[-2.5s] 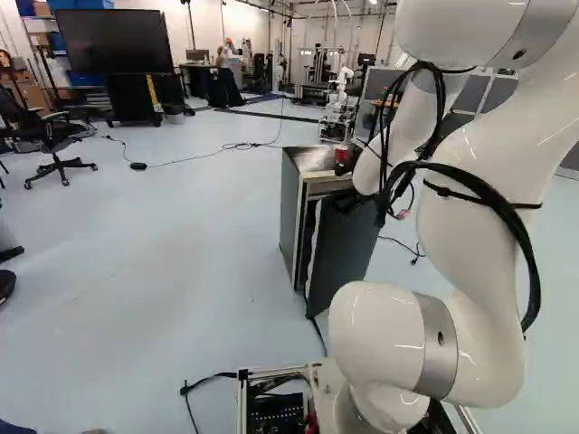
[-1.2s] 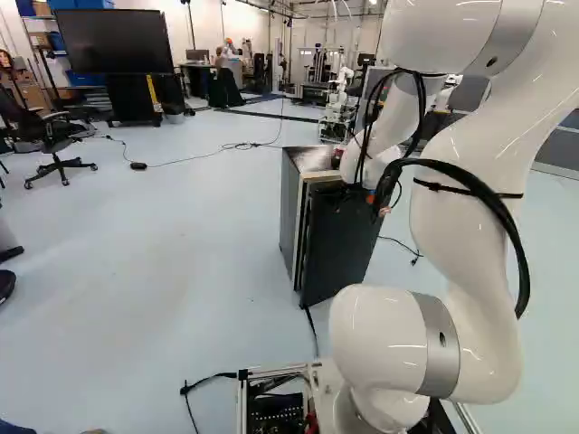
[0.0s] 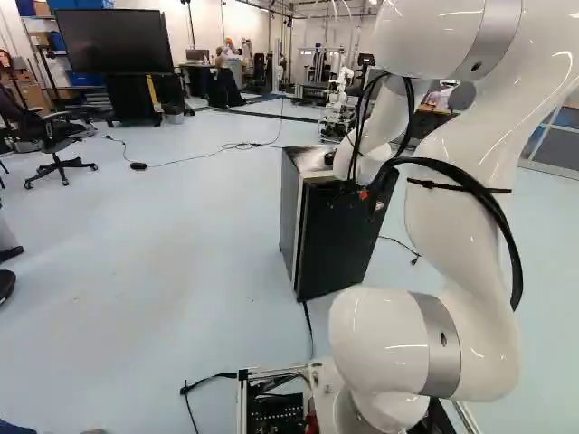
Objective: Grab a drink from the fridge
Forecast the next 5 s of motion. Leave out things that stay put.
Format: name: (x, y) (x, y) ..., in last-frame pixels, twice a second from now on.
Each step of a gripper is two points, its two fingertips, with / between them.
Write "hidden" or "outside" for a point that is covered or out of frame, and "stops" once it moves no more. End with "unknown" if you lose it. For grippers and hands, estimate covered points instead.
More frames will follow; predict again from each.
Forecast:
robot's right gripper: (330, 205)/(360, 197) (328, 204)/(357, 195) (326, 202)/(354, 194) (324, 201)/(352, 193) (325, 203)/(354, 195) (324, 204)/(354, 195) (324, 202)/(353, 194) (323, 201)/(352, 192) stops

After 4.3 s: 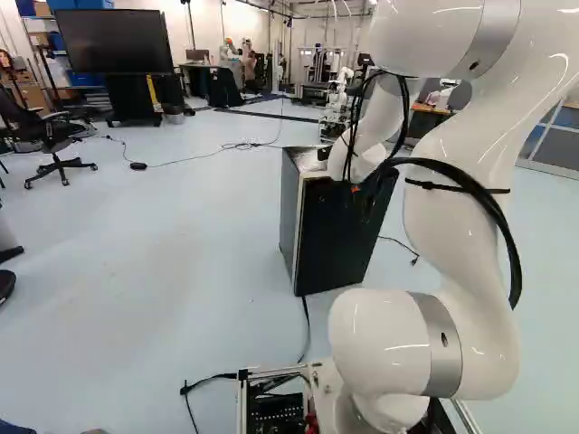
robot's right gripper: (321, 198)/(350, 189) (321, 197)/(349, 189) (323, 201)/(352, 193) (324, 198)/(354, 190) (325, 191)/(357, 183) (323, 178)/(355, 171) (324, 172)/(357, 166) (327, 165)/(359, 162) (328, 161)/(359, 160) (328, 156)/(359, 157) (328, 152)/(358, 153)

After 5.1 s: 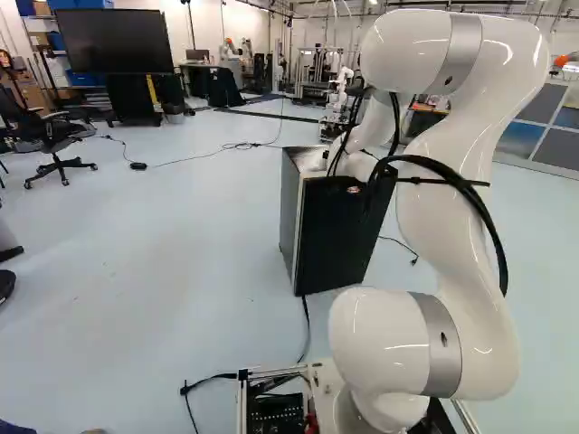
robot's right gripper: (328, 152)/(358, 153) (335, 152)/(349, 153) (337, 149)/(348, 150) (338, 141)/(350, 142) (339, 137)/(351, 137) (336, 138)/(348, 138) (331, 142)/(344, 142) (324, 151)/(337, 151) (316, 166)/(330, 166) (312, 180)/(327, 180) (310, 190)/(325, 190)

